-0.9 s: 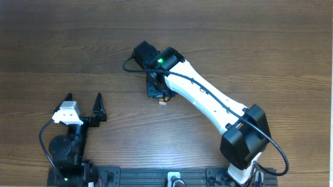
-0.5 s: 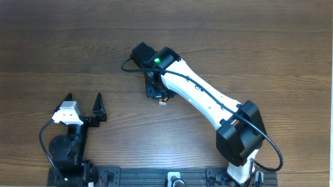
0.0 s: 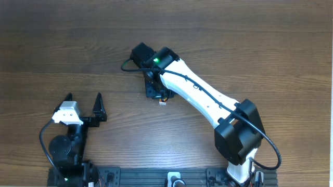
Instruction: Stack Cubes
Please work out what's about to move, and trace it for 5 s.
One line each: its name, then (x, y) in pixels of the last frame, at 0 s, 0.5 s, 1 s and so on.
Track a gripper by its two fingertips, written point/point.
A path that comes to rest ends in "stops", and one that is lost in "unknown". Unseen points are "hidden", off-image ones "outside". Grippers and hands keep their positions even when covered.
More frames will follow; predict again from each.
robot's right gripper: (159, 95)/(165, 94) (159, 95)/(165, 94) (148, 94)/(173, 92) (177, 52)/(203, 53) (218, 40)/(245, 41) (232, 59)/(261, 62) (231, 84)/(260, 85) (232, 92)/(262, 91) (227, 96)/(255, 96) stops

